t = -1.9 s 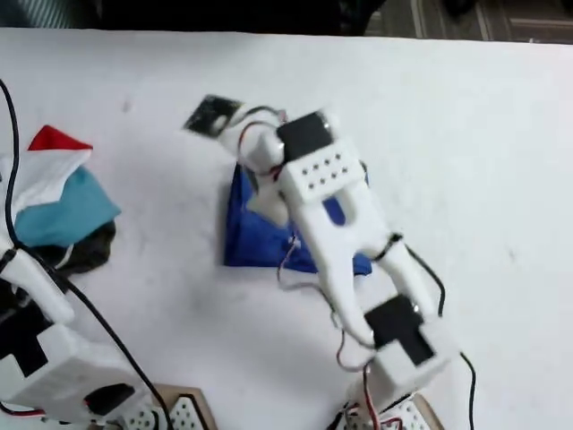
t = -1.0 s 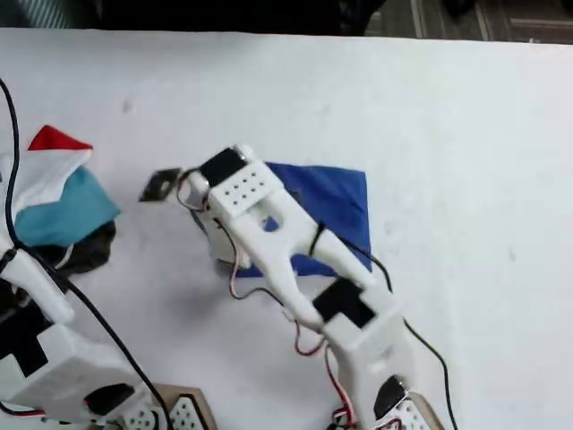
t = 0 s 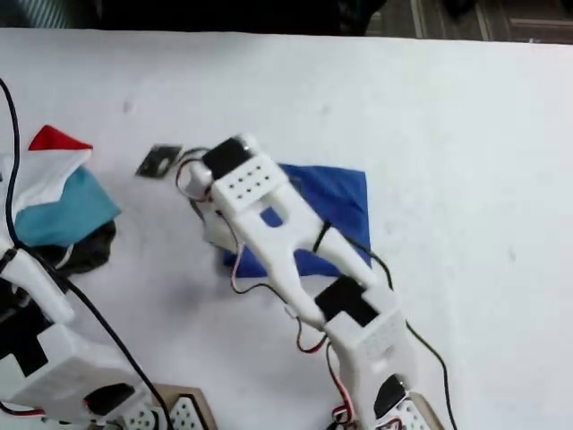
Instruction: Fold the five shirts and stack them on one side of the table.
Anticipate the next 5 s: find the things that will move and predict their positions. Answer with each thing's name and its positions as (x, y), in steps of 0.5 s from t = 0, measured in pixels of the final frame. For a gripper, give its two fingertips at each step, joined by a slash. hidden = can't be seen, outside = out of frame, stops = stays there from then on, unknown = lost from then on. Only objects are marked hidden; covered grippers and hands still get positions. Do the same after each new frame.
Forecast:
blue shirt: (298, 219) (298, 219) (299, 220) (299, 221) (307, 223) (348, 226) (408, 210) (414, 202) (417, 198) (418, 198) (431, 202)
right gripper: (238, 246)/(249, 239) (318, 239)/(336, 230) (331, 239)/(357, 230) (328, 242)/(362, 231) (343, 236)/(355, 232) (392, 218)/(403, 218) (441, 175)/(454, 180) (441, 160)/(468, 168) (430, 171)/(468, 181) (420, 193)/(453, 200) (445, 195)/(456, 198)

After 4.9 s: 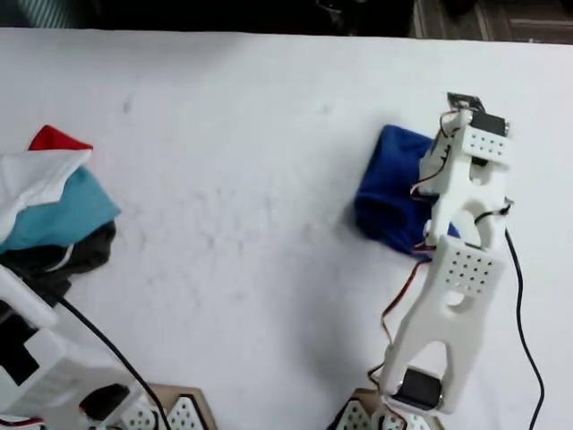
blue shirt: (423, 198) (465, 217) (469, 225) stops
white printed shirt: (31, 184) (31, 184) (31, 184) (31, 184) (31, 184) (31, 184) (31, 184) (31, 184) (22, 180) (11, 176) (114, 172)
right gripper: (436, 193)/(448, 196) (481, 202)/(492, 206) (500, 188)/(519, 199) (472, 220)/(489, 228) (445, 246)/(460, 251) (463, 218)/(479, 224) (437, 235)/(453, 239) (422, 263)/(439, 265) (422, 271)/(438, 272) stops

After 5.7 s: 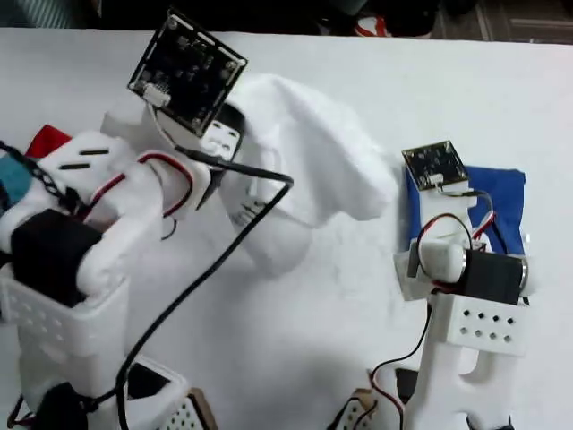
white printed shirt: (297, 166) (235, 214) (189, 248) (183, 262) (174, 267) (184, 260) (201, 256) (224, 252) (235, 249) (240, 247) (245, 244)
left gripper: (242, 115)/(235, 106) (171, 166)/(165, 158) (107, 211)/(102, 203) (103, 253)/(98, 244) (81, 244)/(76, 235) (67, 246)/(60, 235) (62, 245)/(55, 233) (64, 242)/(56, 229) (62, 241)/(54, 229) (58, 244)/(51, 231) (56, 245)/(49, 232)
right gripper: (423, 273)/(439, 275) (400, 275)/(416, 275) (362, 271)/(379, 266) (300, 247)/(324, 234) (230, 245)/(264, 223) (241, 217)/(258, 206) (265, 216)/(275, 210) (297, 235)/(308, 229) (296, 259)/(310, 251) (273, 287)/(293, 274) (278, 264)/(297, 252)

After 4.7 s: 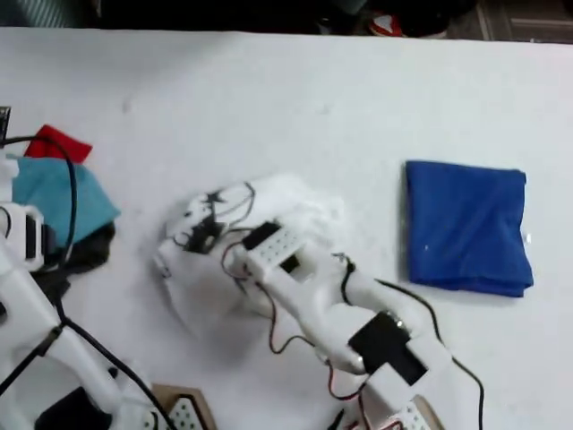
white printed shirt: (242, 246) (248, 242) (257, 233) (286, 202) (318, 196) (321, 197) (320, 192) (309, 188) (283, 194) (272, 197) (272, 196)
left gripper: (56, 245)/(49, 232) (56, 245)/(49, 232) (69, 243)/(61, 230) (163, 240)/(149, 224) (248, 268)/(225, 244) (280, 302)/(236, 279) (251, 287)/(228, 272) (195, 249)/(188, 241) (149, 216)/(125, 199) (171, 216)/(133, 190) (219, 232)/(189, 211)
right gripper: (263, 298)/(286, 284) (288, 241)/(304, 231) (317, 179)/(328, 174) (375, 107)/(387, 103) (410, 92)/(422, 91) (408, 93)/(420, 91) (407, 92)/(419, 90) (407, 98)/(419, 96) (386, 108)/(398, 106) (364, 109)/(375, 106) (355, 108)/(367, 104)

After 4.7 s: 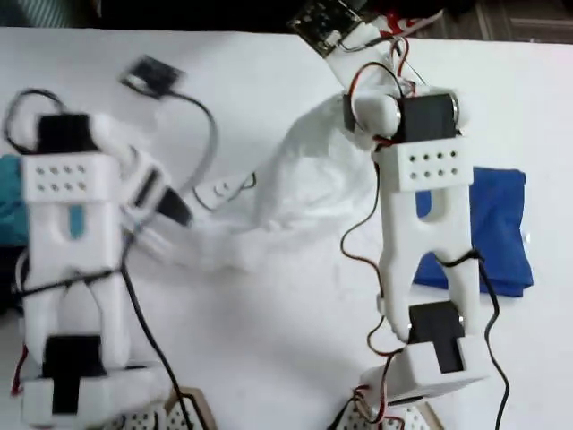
white printed shirt: (270, 196) (270, 195) (261, 192) (257, 191) (256, 191) (254, 192) (250, 195) (242, 228) (233, 243) (233, 243) (243, 237)
left gripper: (190, 221)/(149, 193) (224, 227)/(200, 210) (202, 185)/(190, 174) (215, 208)/(184, 188) (217, 241)/(183, 213) (196, 232)/(177, 211) (174, 211)/(165, 201) (154, 298)/(144, 290) (167, 324)/(126, 299) (192, 327)/(158, 307) (187, 307)/(161, 291)
right gripper: (358, 109)/(370, 106) (354, 108)/(366, 105) (351, 113)/(362, 109) (348, 116)/(360, 112) (347, 116)/(359, 113) (346, 119)/(358, 116) (344, 124)/(356, 121) (330, 162)/(342, 159) (326, 173)/(338, 168) (326, 173)/(338, 168) (335, 167)/(347, 163)

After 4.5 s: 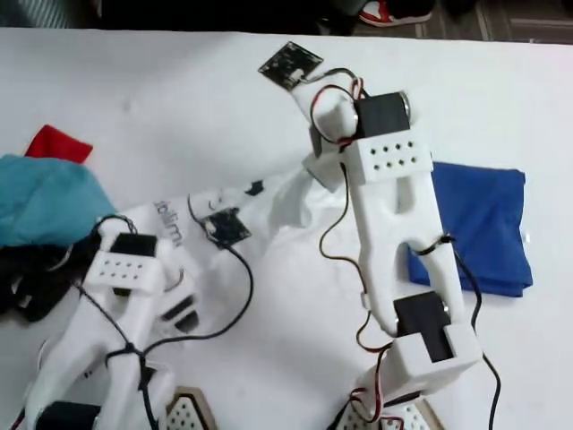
white printed shirt: (233, 243) (243, 237) (254, 231) (264, 226) (246, 175) (269, 170) (291, 219) (286, 252) (273, 238) (273, 207) (273, 205)
left gripper: (192, 327)/(158, 307) (187, 307)/(161, 291) (181, 288)/(164, 275) (176, 268)/(167, 259) (90, 124)/(79, 118) (42, 99)/(30, 95) (30, 137)/(14, 132) (67, 172)/(53, 166) (115, 156)/(104, 149) (142, 114)/(131, 108) (155, 134)/(139, 123)
right gripper: (326, 173)/(338, 168) (335, 167)/(347, 163) (344, 161)/(356, 157) (354, 155)/(365, 151) (425, 82)/(438, 77) (508, 90)/(525, 85) (554, 165)/(567, 159) (498, 168)/(509, 159) (415, 99)/(426, 86) (379, 44)/(391, 32) (372, 60)/(391, 49)

